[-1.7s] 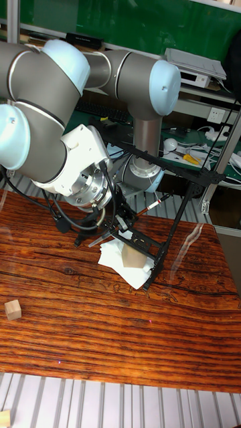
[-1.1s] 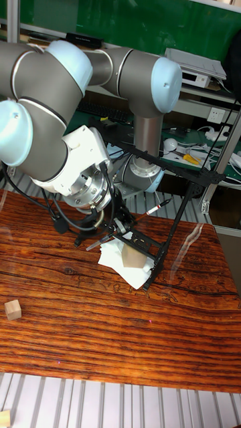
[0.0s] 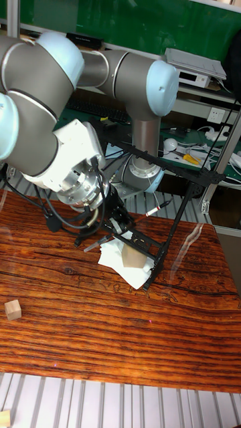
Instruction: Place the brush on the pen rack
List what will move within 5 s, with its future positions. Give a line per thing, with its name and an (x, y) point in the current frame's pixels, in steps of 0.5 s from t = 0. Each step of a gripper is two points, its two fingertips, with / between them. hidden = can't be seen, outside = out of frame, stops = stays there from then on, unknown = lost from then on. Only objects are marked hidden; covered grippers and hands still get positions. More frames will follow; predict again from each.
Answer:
brown calligraphy brush with clear cap: (128, 226) (127, 215) (128, 209) (129, 208) (131, 206) (130, 207) (126, 209) (123, 211) (125, 209) (127, 206) (128, 206)
black two-finger gripper: (130, 228)/(134, 224) (130, 217)/(134, 214) (131, 210)/(134, 207) (133, 209)/(136, 206) (134, 207)/(137, 204) (133, 208)/(136, 205) (130, 210)/(133, 207) (127, 212)/(130, 208) (129, 210)/(132, 206) (131, 208)/(134, 204) (132, 207)/(134, 203)

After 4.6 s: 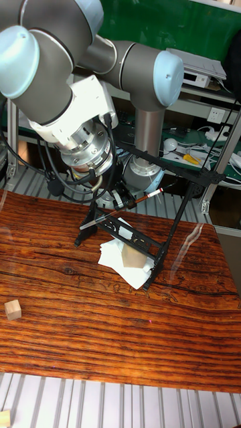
brown calligraphy brush with clear cap: (128, 206) (128, 206) (129, 205) (129, 204) (129, 202) (129, 201) (129, 201) (129, 201) (128, 200) (127, 199) (125, 198)
black two-finger gripper: (131, 207)/(134, 204) (132, 207)/(135, 203) (133, 206)/(135, 203) (133, 205)/(135, 202) (133, 203)/(135, 200) (133, 202)/(135, 199) (133, 202)/(135, 199) (133, 202)/(135, 198) (132, 201)/(134, 198) (131, 200)/(133, 197) (129, 199)/(131, 196)

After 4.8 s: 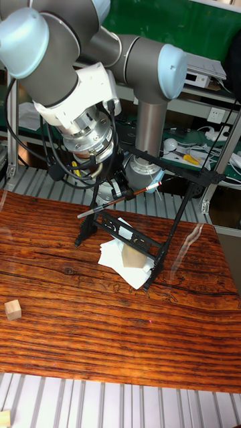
brown calligraphy brush with clear cap: (126, 197) (124, 198) (122, 198) (122, 198) (124, 199) (125, 200) (125, 199) (126, 199) (126, 198) (126, 197) (121, 201)
black two-finger gripper: (130, 199)/(132, 196) (128, 199)/(130, 196) (127, 199)/(129, 196) (126, 200)/(128, 196) (128, 200)/(130, 197) (130, 201)/(131, 198) (130, 200)/(132, 197) (130, 200)/(132, 196) (131, 199)/(132, 195) (131, 198)/(132, 194) (125, 203)/(127, 199)

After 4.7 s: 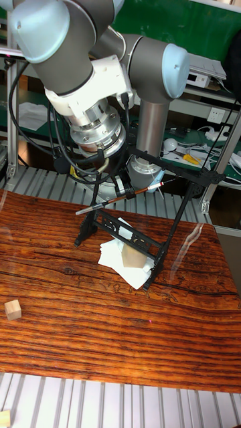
brown calligraphy brush with clear cap: (126, 196) (117, 205) (108, 213) (106, 215) (103, 218) (100, 221) (112, 214) (124, 206) (130, 203) (128, 205) (126, 204)
black two-finger gripper: (131, 197)/(132, 194) (121, 206)/(123, 203) (111, 215)/(114, 211) (108, 217)/(111, 214) (105, 220)/(108, 217) (102, 223)/(106, 219) (116, 215)/(118, 212) (129, 207)/(130, 204) (136, 203)/(137, 200) (133, 204)/(135, 201) (132, 204)/(133, 201)

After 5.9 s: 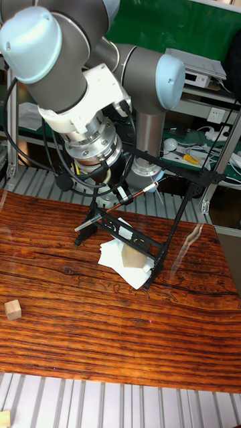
brown calligraphy brush with clear cap: (122, 203) (122, 204) (122, 205) (122, 204) (124, 202) (125, 200) (126, 200) (127, 199) (127, 200) (126, 202) (126, 203)
black two-finger gripper: (128, 203)/(129, 200) (128, 204)/(129, 201) (127, 205)/(129, 202) (128, 205)/(129, 201) (129, 203)/(130, 199) (130, 201)/(131, 197) (131, 200)/(132, 197) (132, 200)/(133, 197) (132, 201)/(133, 198) (131, 202)/(133, 199) (131, 204)/(132, 200)

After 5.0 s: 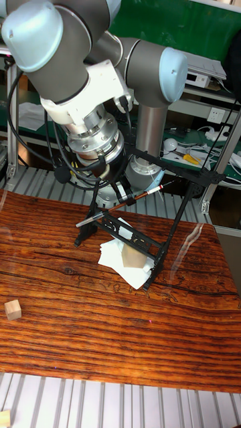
brown calligraphy brush with clear cap: (126, 203) (105, 222) (84, 240) (66, 275) (51, 309) (46, 325) (44, 343) stops
black two-finger gripper: (131, 204)/(132, 200) (111, 223)/(113, 219) (91, 243)/(94, 238) (70, 279)/(74, 275) (53, 313)/(57, 310) (44, 317)/(51, 313) (37, 315)/(50, 308) (33, 286)/(39, 284) (33, 280)/(36, 279) (34, 282)/(37, 281) (34, 284)/(38, 283)

